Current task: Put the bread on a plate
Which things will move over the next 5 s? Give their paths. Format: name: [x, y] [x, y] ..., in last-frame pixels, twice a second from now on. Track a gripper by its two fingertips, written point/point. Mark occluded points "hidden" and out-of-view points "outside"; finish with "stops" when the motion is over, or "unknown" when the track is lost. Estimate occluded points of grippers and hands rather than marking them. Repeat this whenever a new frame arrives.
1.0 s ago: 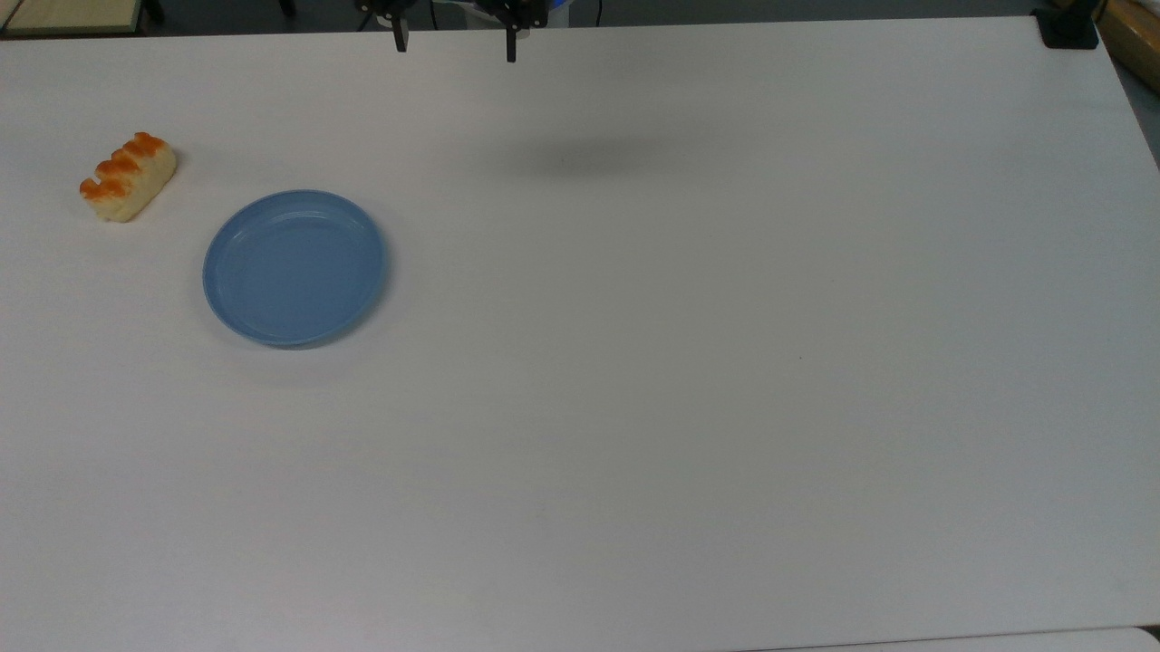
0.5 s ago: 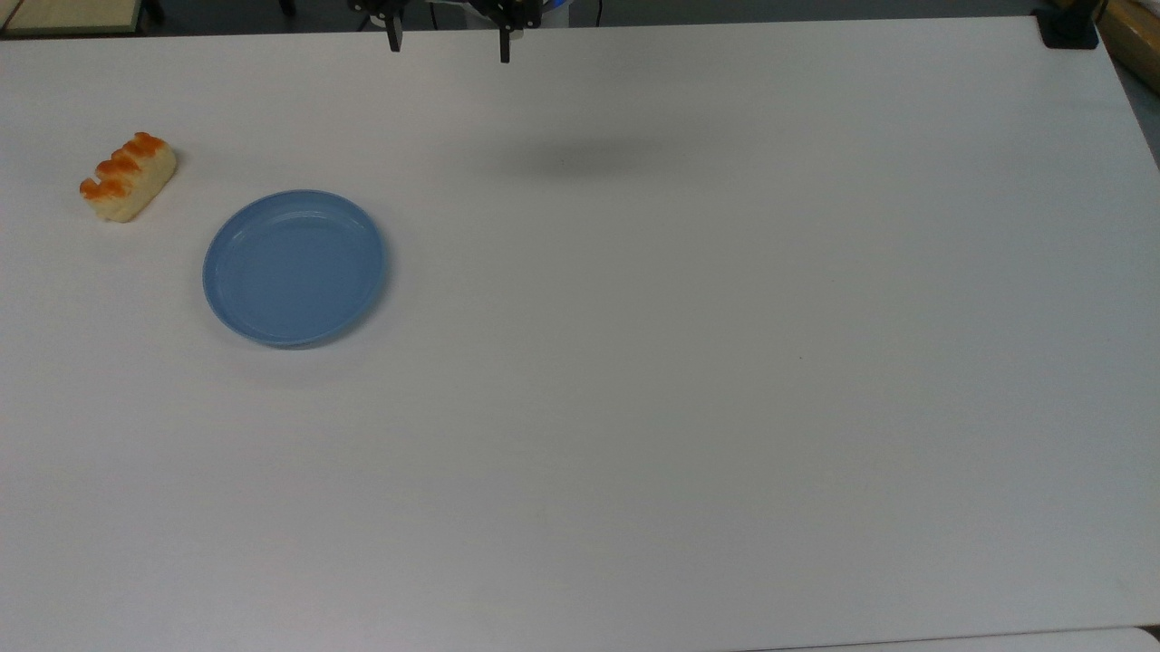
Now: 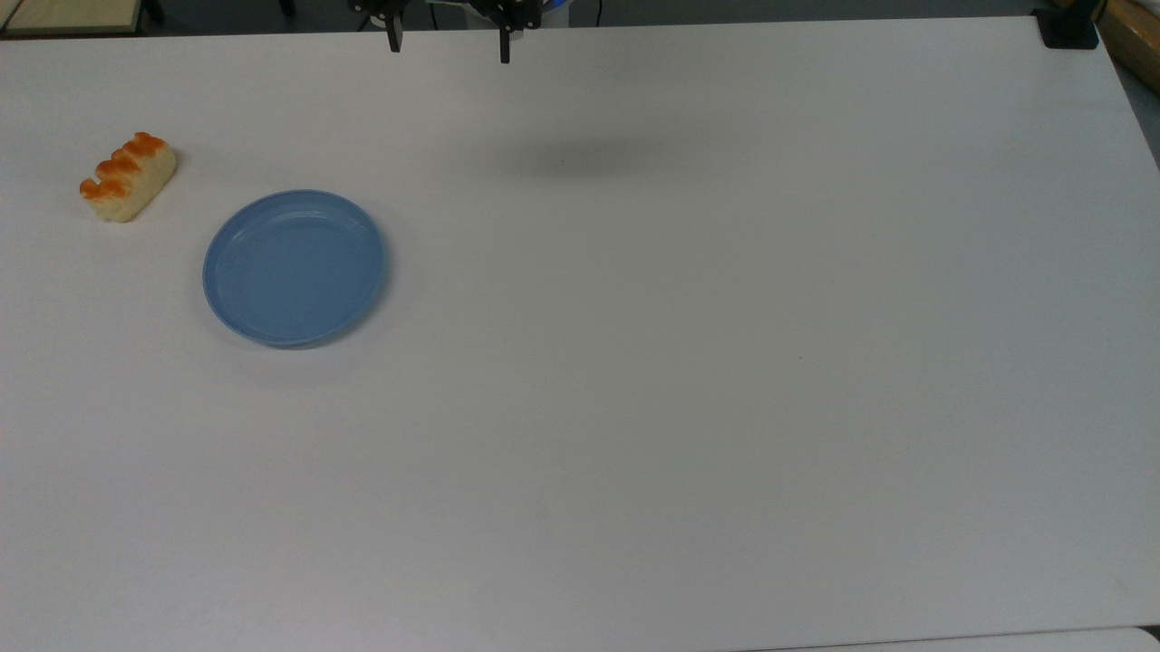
toy bread with orange top: [130, 177] [130, 177] [130, 177] [130, 177] [130, 177] [130, 177] [130, 177] [130, 177] [125, 177] [140, 210] [223, 256]
gripper: [400, 49]/[500, 57] [401, 51]/[500, 59] [387, 47]/[486, 56] [362, 43]/[462, 56] [201, 51]/[289, 74] [87, 113]/[150, 151] [90, 149]/[146, 186] [104, 177]/[158, 213] [126, 199]/[147, 213] [139, 233]/[160, 247] [217, 276]/[240, 290]

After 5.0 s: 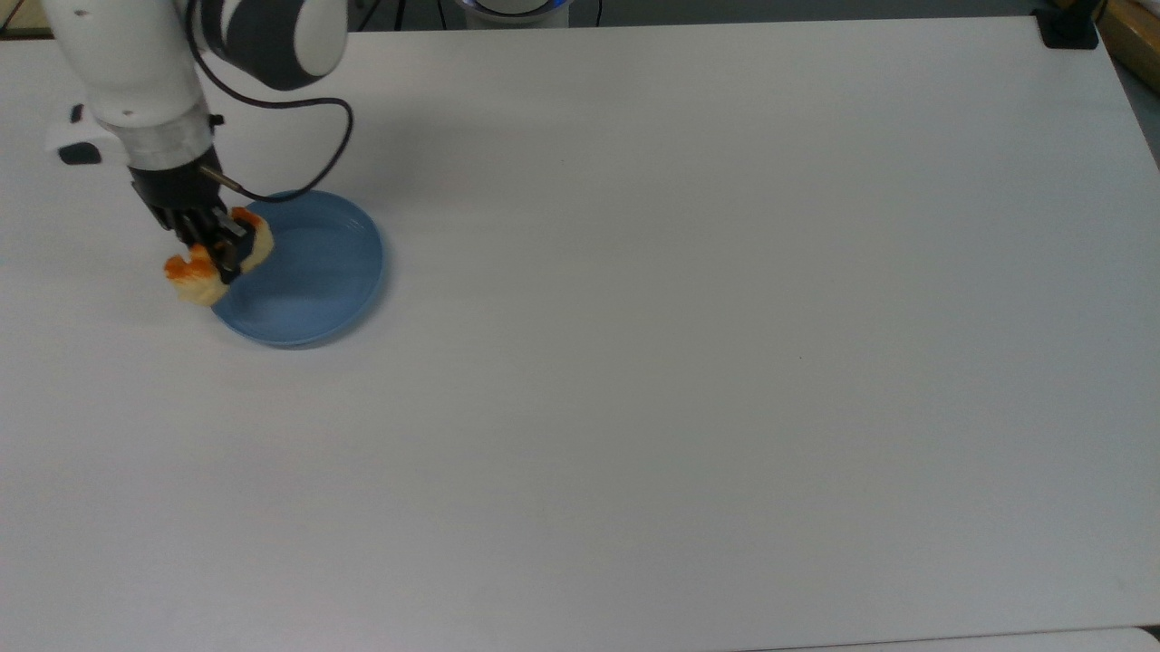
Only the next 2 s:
toy bread with orange top: [219, 255] [286, 269] [305, 280] stops
gripper: [213, 275]/[236, 289] [279, 286]/[306, 300] [269, 272]/[322, 299] [268, 255]/[331, 287] [340, 173]/[421, 193]

